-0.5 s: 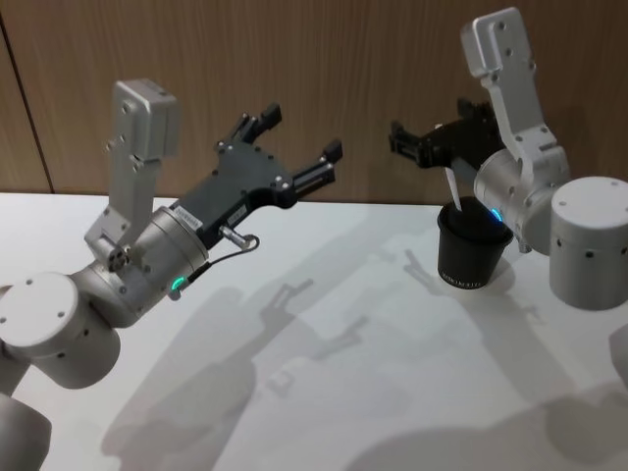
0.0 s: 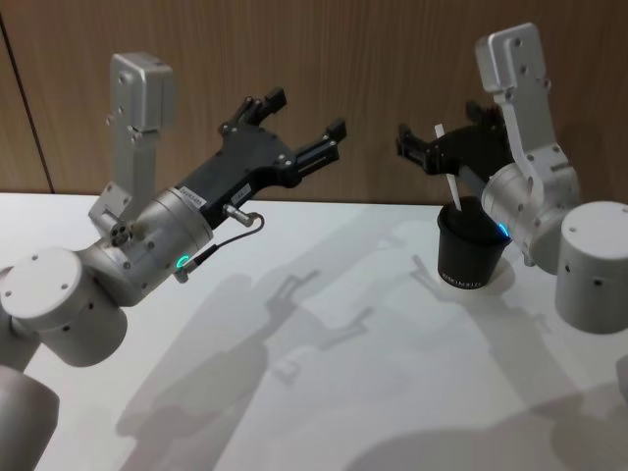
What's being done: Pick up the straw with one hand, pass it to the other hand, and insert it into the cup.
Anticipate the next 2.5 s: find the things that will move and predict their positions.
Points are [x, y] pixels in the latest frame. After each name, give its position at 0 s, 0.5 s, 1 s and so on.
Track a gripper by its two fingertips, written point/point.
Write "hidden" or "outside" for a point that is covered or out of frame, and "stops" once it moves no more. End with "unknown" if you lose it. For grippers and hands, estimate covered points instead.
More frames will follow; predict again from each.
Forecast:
robot's left gripper: [283, 91]/[342, 122] [315, 86]/[370, 123] [336, 81]/[390, 121] [343, 78]/[397, 120] stops

